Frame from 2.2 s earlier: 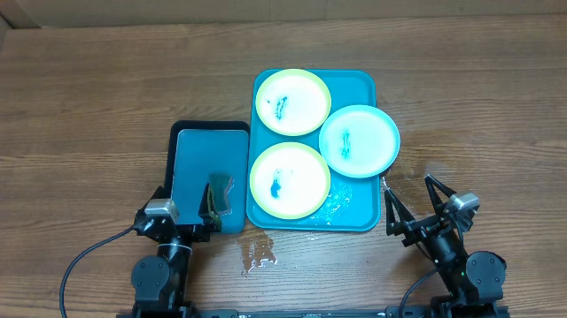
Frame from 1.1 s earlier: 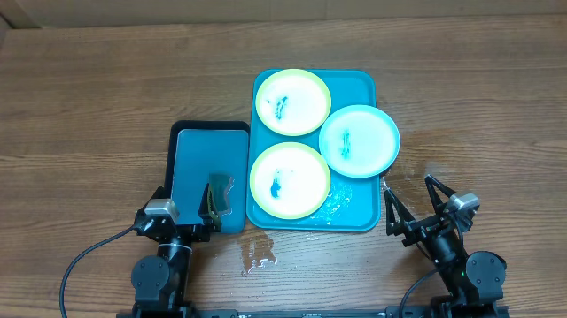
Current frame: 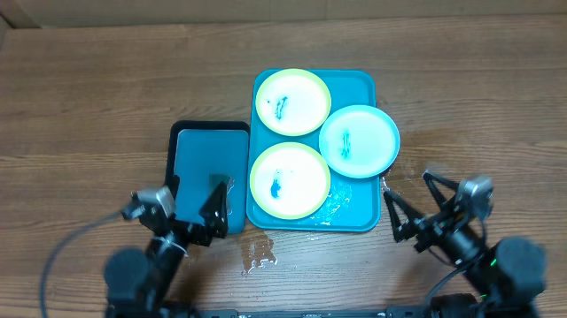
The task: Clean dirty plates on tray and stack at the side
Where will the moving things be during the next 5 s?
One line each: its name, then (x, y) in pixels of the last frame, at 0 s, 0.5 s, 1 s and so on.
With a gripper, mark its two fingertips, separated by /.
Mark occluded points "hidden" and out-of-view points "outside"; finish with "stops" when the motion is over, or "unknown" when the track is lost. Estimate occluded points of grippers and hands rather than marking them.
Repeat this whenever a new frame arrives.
dark green sponge: (220, 194) (220, 194) (220, 194) (220, 194) (220, 194) (220, 199) (220, 174) (220, 188) (247, 159) (289, 177) (302, 188)
robot's left gripper: (178, 177)/(221, 182) (181, 168)/(227, 163) (165, 176)/(214, 168) (156, 185)/(205, 174) (193, 193)/(225, 183) (222, 199)/(222, 199) (218, 162)/(218, 162) (220, 188)/(220, 188) (243, 147)/(243, 147) (301, 176)/(301, 176) (261, 176)/(262, 176)
robot's right gripper: (387, 191)/(424, 174) (366, 146)/(399, 150) (317, 187)/(347, 186) (334, 182)/(334, 182) stops

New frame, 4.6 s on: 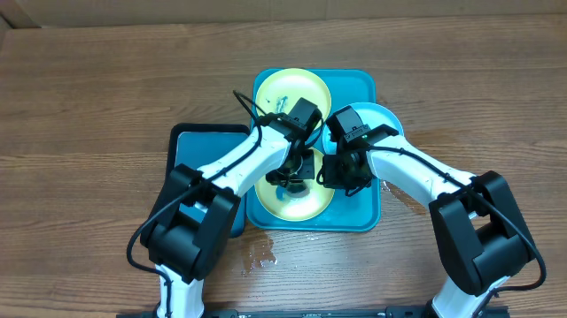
yellow plate: (294, 182) (296, 182) (298, 183) (293, 181) (296, 173) (297, 177) (294, 181) (291, 183) (285, 179) (250, 162) (217, 148)
dark green sponge: (298, 184) (303, 189) (308, 193) (278, 186) (272, 169) (305, 173) (282, 170) (242, 170) (204, 188) (207, 190) (210, 191)
robot's left gripper: (294, 179)/(295, 179) (269, 174)/(269, 174) (319, 189)/(319, 189) (273, 191)/(273, 191) (265, 167)/(265, 167) (320, 171)/(320, 171) (268, 180)/(269, 180) (236, 158)/(236, 158) (199, 190)/(202, 189) (146, 148)/(191, 127) (119, 148)/(171, 121)
robot's right gripper: (334, 184)/(334, 184) (333, 184)/(333, 184) (338, 185)/(338, 185) (332, 185)/(332, 185) (333, 184)/(333, 184) (337, 183)/(337, 183) (332, 185)/(333, 185) (332, 186)/(333, 186) (328, 185)/(339, 186) (332, 169)/(332, 169) (265, 140)/(265, 140)

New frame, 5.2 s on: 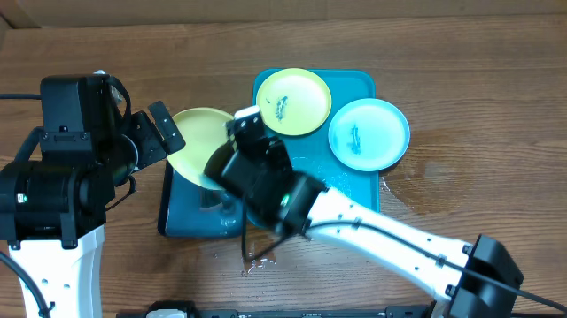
yellow plate: (207, 148) (204, 156) (203, 158) (207, 153) (197, 153) (196, 155) (293, 118) (444, 95) (453, 155) (428, 156) (429, 156)
robot's left gripper: (119, 150)/(171, 123) (120, 149)/(172, 122) (118, 152)/(170, 125) (44, 206)/(90, 152) (48, 197)/(94, 146) (55, 187)/(101, 139) (85, 179)/(130, 135) (123, 157)/(173, 128) (126, 153)/(177, 126) (126, 154)/(177, 127) (126, 158)/(178, 131)
robot's right gripper: (257, 143)/(257, 143) (251, 158)/(252, 158) (256, 158)/(256, 158) (256, 156)/(256, 156) (248, 153)/(248, 153) (248, 152)/(249, 151) (305, 117)/(305, 118) (500, 137)/(500, 137) (469, 188)/(469, 188) (427, 140)/(447, 153) (398, 139)/(408, 144)

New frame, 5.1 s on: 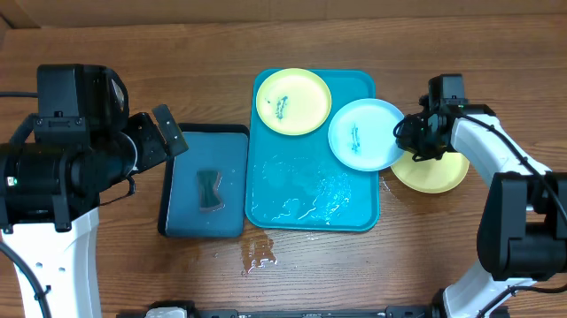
light blue plate: (369, 134) (349, 156) (315, 179) (316, 182) (316, 185) (316, 185) (316, 185) (316, 185) (314, 184) stops
dark green sponge: (210, 191) (210, 191) (210, 191) (210, 191) (209, 194) (208, 196) (207, 184) (222, 144) (245, 155) (267, 170) (292, 184)
robot's left gripper: (126, 158)/(178, 131) (126, 159)/(180, 137) (147, 173)/(191, 158) (177, 194)/(208, 182) (205, 198)/(209, 197) (201, 182)/(201, 182) (203, 181)/(203, 181) (219, 141)/(220, 141) (301, 153)/(301, 153) (303, 175)/(304, 175) (292, 175)/(292, 175)
robot's right gripper: (400, 145)/(405, 147) (399, 161)/(399, 161) (357, 191)/(357, 191) (351, 178)/(361, 180) (357, 175)/(370, 178) (369, 167)/(389, 173) (356, 178)/(375, 182) (351, 181)/(356, 182) (351, 185)/(351, 185) stops

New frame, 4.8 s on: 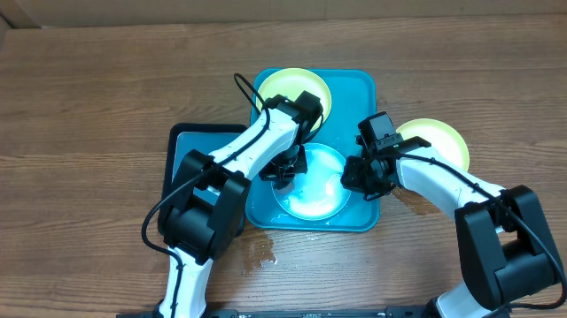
light blue plate: (311, 182) (312, 182) (312, 181) (310, 180) (310, 180) (310, 180) (310, 180) (305, 172) (281, 154) (235, 142) (207, 139)
dark green sponge: (283, 180) (310, 192) (304, 189) (289, 177) (306, 166) (252, 157) (219, 168) (220, 192) (221, 188) (221, 188) hidden
robot's left gripper: (278, 179)/(278, 179) (334, 188)/(334, 188) (293, 198)/(293, 198) (278, 173)/(278, 173) (332, 174)/(332, 174) (282, 156)/(283, 156) (216, 166)/(216, 166) (180, 178)/(222, 165) (108, 159)/(157, 128) (99, 183)/(151, 152) (101, 183)/(153, 151)
robot's right gripper: (351, 185)/(351, 185) (351, 186)/(352, 186) (352, 186)/(352, 186) (350, 186)/(350, 186) (350, 187)/(351, 187) (351, 187)/(351, 187) (351, 187)/(351, 187) (357, 196)/(357, 196) (303, 136)/(304, 136) (258, 129)/(258, 129) (254, 140)/(254, 140)

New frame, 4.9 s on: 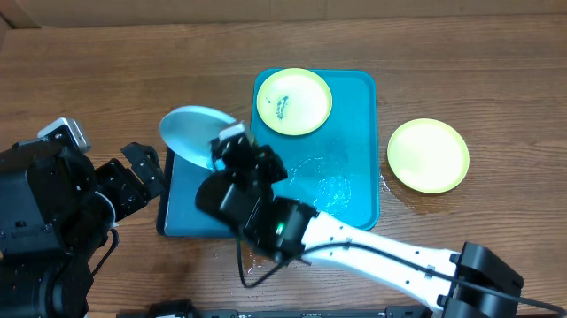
light blue plate: (206, 140) (214, 134) (214, 132) (214, 132) (212, 141) (333, 112) (428, 128) (426, 154) stops
robot's right gripper: (255, 136)/(255, 136) (261, 134)/(261, 134) (261, 132)/(261, 132) (261, 132)/(261, 132) (262, 145)/(262, 145) (379, 95)/(379, 95) (459, 155)/(459, 155) (451, 182)/(459, 189) (403, 140)/(424, 154) (318, 113)/(341, 113) (326, 104)/(337, 105)

